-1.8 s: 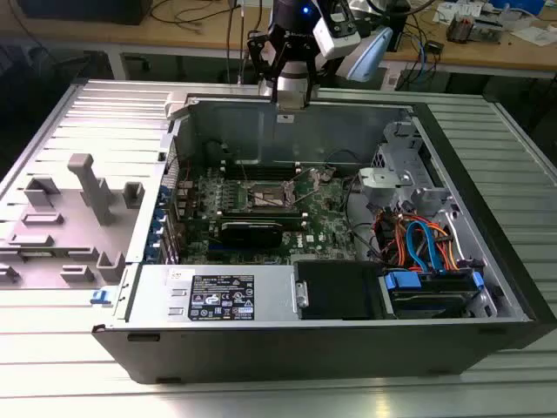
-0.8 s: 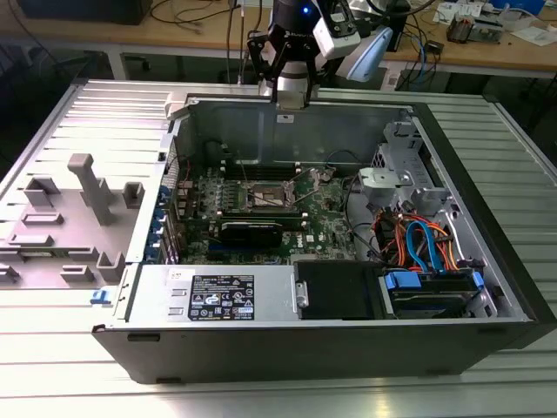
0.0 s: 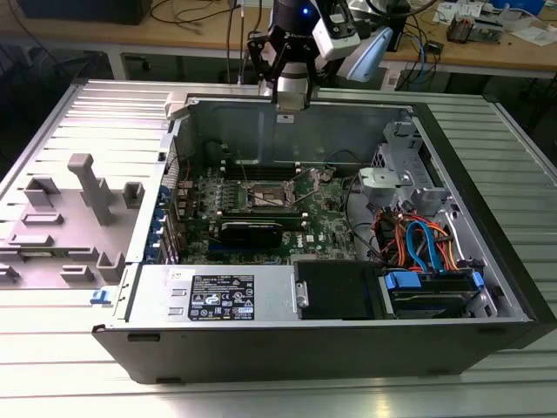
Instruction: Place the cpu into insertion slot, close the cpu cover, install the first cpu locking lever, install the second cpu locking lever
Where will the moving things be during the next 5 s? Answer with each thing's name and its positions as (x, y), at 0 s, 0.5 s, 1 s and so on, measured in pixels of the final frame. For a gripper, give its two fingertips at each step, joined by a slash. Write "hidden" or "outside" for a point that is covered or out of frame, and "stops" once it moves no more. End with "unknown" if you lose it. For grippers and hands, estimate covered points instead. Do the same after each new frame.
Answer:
gripper: (304, 103)/(276, 101) (305, 105)/(277, 103) (305, 107)/(277, 104) (305, 108)/(277, 104) (305, 108)/(277, 104) (305, 108)/(277, 104) (306, 109)/(278, 104) (306, 112)/(278, 107) stops

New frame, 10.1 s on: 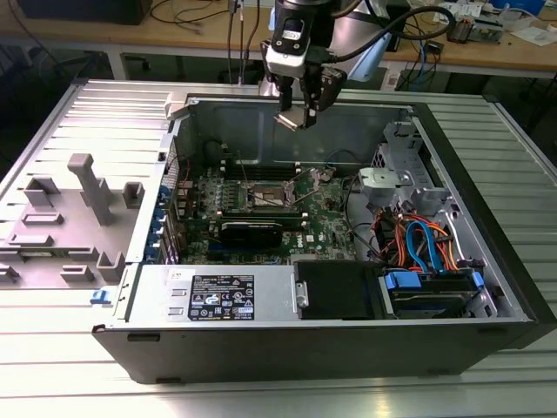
square silver CPU chip: (292, 118) (292, 118) (292, 119) (292, 119) (292, 119) (292, 119) (287, 119) (283, 119) stops
gripper: (307, 125)/(287, 111) (307, 125)/(288, 111) (306, 127)/(289, 112) (305, 128)/(289, 112) (305, 128)/(289, 112) (305, 128)/(289, 112) (302, 128)/(287, 112) (294, 128)/(279, 112) stops

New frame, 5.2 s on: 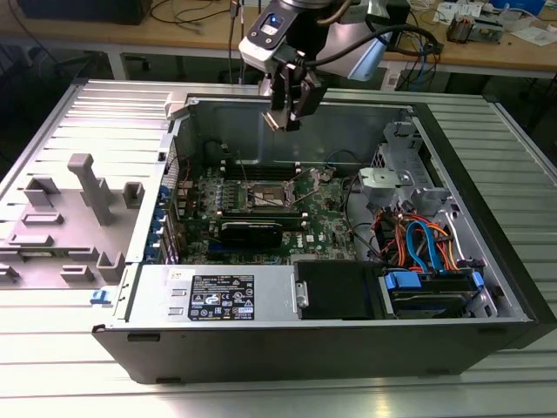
square silver CPU chip: (278, 119) (278, 121) (278, 123) (279, 125) (281, 127) (281, 130) (282, 133) (282, 136) (282, 140) (282, 145) (282, 147)
gripper: (290, 129)/(278, 111) (290, 131)/(278, 114) (289, 133)/(280, 115) (289, 135)/(281, 118) (289, 137)/(283, 119) (289, 139)/(285, 122) (288, 143)/(286, 125) (287, 146)/(287, 129) (286, 150)/(287, 133) (286, 155)/(286, 138) (285, 159)/(286, 142)

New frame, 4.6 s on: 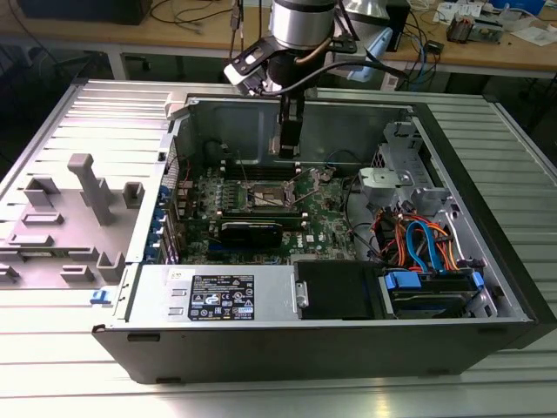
square silver CPU chip: (282, 145) (282, 147) (282, 149) (282, 151) (281, 153) (280, 156) (279, 159) (278, 161) (277, 164) (275, 166) (274, 168)
gripper: (286, 156)/(286, 139) (285, 160)/(286, 143) (285, 162)/(286, 145) (285, 162)/(286, 145) (285, 162)/(286, 145) (285, 162)/(286, 145) (285, 165)/(285, 148) (281, 170)/(282, 153) (280, 174)/(279, 157) (277, 176)/(277, 159) (276, 177)/(276, 160)

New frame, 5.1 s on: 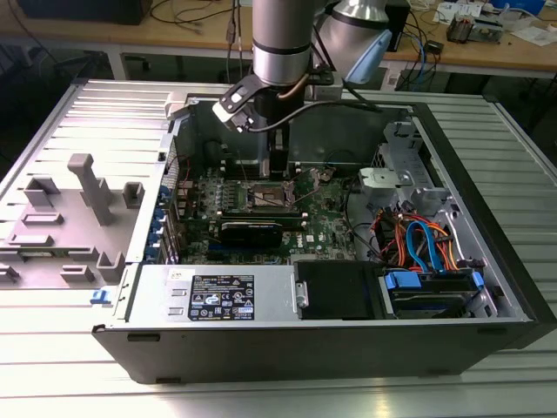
square silver CPU chip: (273, 169) (272, 171) (272, 173) (271, 175) (269, 178) (268, 182) (267, 186) stops
gripper: (276, 178)/(275, 161) (274, 180)/(274, 163) (274, 183)/(273, 166) (274, 185)/(273, 168) (273, 188)/(271, 171) (271, 192)/(270, 174) (271, 196)/(270, 178) stops

